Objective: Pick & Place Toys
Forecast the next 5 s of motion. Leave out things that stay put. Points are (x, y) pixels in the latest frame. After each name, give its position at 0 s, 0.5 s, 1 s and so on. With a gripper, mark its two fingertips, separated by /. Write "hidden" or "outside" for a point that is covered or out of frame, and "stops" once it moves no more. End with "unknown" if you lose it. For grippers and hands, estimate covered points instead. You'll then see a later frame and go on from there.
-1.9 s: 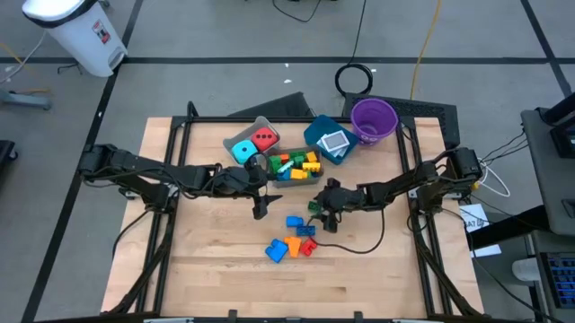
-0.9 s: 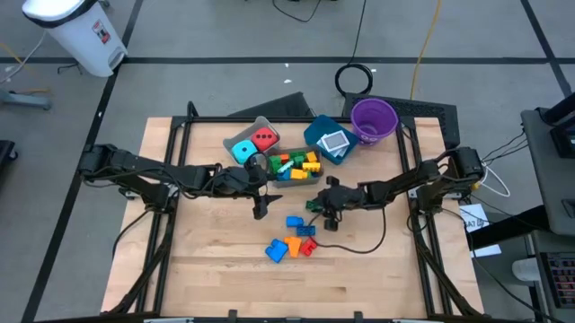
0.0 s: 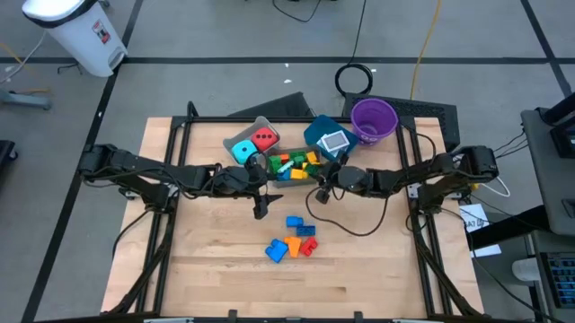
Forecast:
red toy block: (308, 246) (308, 246) hidden hidden hidden (324, 235) (324, 233) (323, 234) (313, 214) (302, 181) (301, 175)
robot's left gripper: (280, 178)/(284, 195) (280, 178)/(284, 195) (280, 178)/(284, 195) (281, 178)/(285, 195) (286, 182)/(290, 198) (286, 184)/(289, 200) (254, 179)/(255, 198) (233, 174)/(233, 193) (226, 169)/(229, 186) stops
robot's right gripper: (310, 172)/(313, 167) (311, 172)/(319, 160) (304, 225)/(304, 208) (304, 261)/(301, 247) (309, 233)/(309, 224) (324, 239)/(324, 226) (326, 241)/(326, 226) (323, 240)/(322, 231) (308, 228)/(308, 222) (303, 166)/(306, 162) (302, 171)/(308, 161)

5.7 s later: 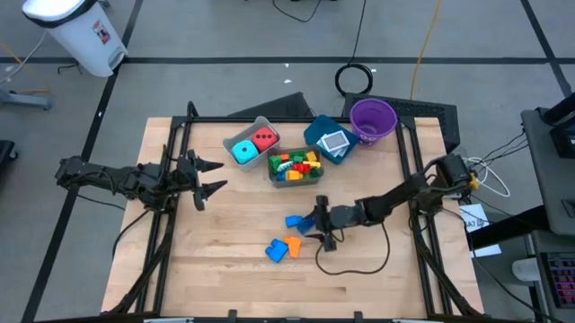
blue rectangular toy block: (305, 225) (305, 224) (305, 214) (303, 203) (299, 191) (291, 181) (283, 170) stops
robot's left gripper: (226, 166)/(229, 182) (230, 168)/(233, 184) (245, 170)/(249, 185) (281, 187)/(284, 203) (301, 192)/(304, 205) (302, 193)/(303, 198) (285, 170)/(287, 175) (275, 165)/(281, 172) (276, 162)/(285, 177) stops
robot's right gripper: (305, 234)/(303, 219) (307, 229)/(306, 220) (301, 206)/(302, 200) (303, 196)/(304, 191) (303, 198)/(304, 193) (302, 202)/(303, 195) (304, 202)/(307, 194) (304, 197)/(307, 189) (298, 218)/(299, 206) (287, 228)/(287, 214) (291, 228)/(290, 216)

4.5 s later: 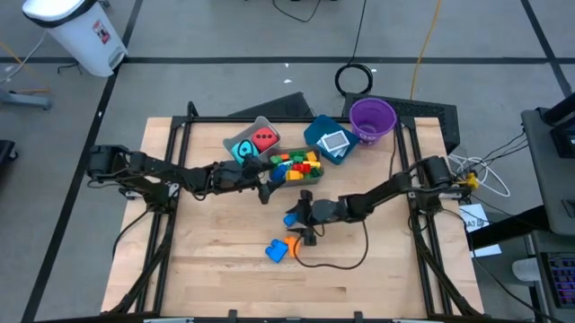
small blue toy block: (290, 219) (295, 222) (296, 217) (298, 179) (314, 160) (313, 167) stops
robot's left gripper: (277, 165)/(285, 180) (277, 166)/(285, 181) (277, 166)/(284, 181) (277, 166)/(284, 181) (276, 167)/(284, 181) (276, 167)/(284, 181) (277, 218)/(275, 238) (272, 247)/(265, 268) (276, 254)/(270, 273) (259, 212)/(263, 232) (249, 202)/(262, 214)
robot's right gripper: (287, 228)/(287, 214) (291, 228)/(290, 216) (290, 221)/(290, 215) (291, 181)/(293, 175) (308, 161)/(312, 156) (297, 180)/(303, 165) (296, 192)/(300, 175) stops

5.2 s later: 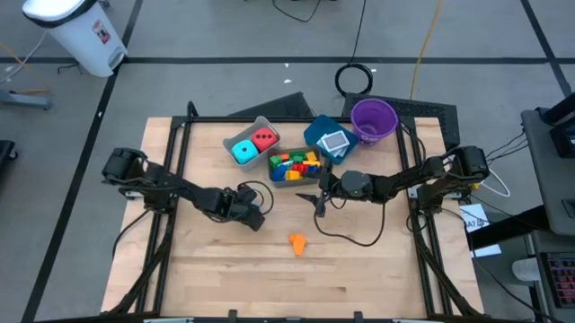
orange toy block: (297, 243) (297, 243) (297, 243) (297, 243) (297, 243) (297, 243) (297, 243) (297, 243) (291, 238) (286, 242) (280, 248)
robot's left gripper: (247, 202)/(260, 214) (248, 204)/(257, 215) (263, 197)/(270, 210) (280, 167)/(289, 181) (287, 160)/(295, 173) (287, 156)/(295, 172) (290, 167)/(294, 184) (274, 176)/(275, 196) (267, 174)/(270, 192) stops
robot's right gripper: (296, 192)/(300, 176) (296, 192)/(300, 176) (296, 192)/(300, 176) (297, 192)/(300, 176) (297, 192)/(300, 176) (297, 192)/(300, 176) (297, 198)/(299, 182) (304, 250)/(300, 232) (296, 247)/(292, 232) (293, 242)/(291, 229) (287, 251)/(282, 234)

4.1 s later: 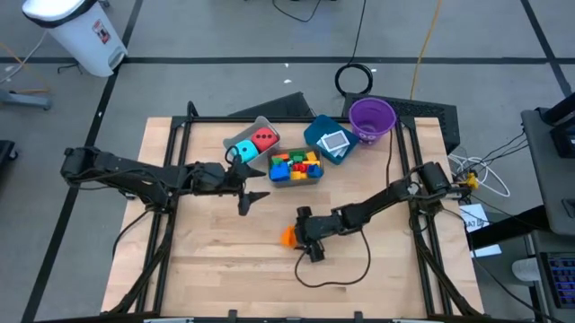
orange toy block: (290, 237) (285, 243) (279, 250) (275, 253) (277, 244) (286, 215) (301, 173) stops
robot's left gripper: (267, 174)/(270, 192) (266, 175)/(270, 193) (266, 174)/(270, 193) (266, 175)/(270, 193) (266, 175)/(270, 193) (266, 175)/(270, 193) (266, 175)/(270, 193) (265, 175)/(269, 193) (211, 163)/(210, 184) (226, 183)/(224, 201) (229, 184)/(228, 203)
robot's right gripper: (295, 247)/(292, 232) (291, 241)/(289, 227) (285, 253)/(281, 235) (278, 262)/(272, 248) (276, 256)/(274, 252) (286, 197)/(286, 192) (301, 168)/(304, 161) (297, 180)/(304, 162) (350, 201)/(346, 175) (363, 199)/(362, 178) (358, 206)/(358, 185)

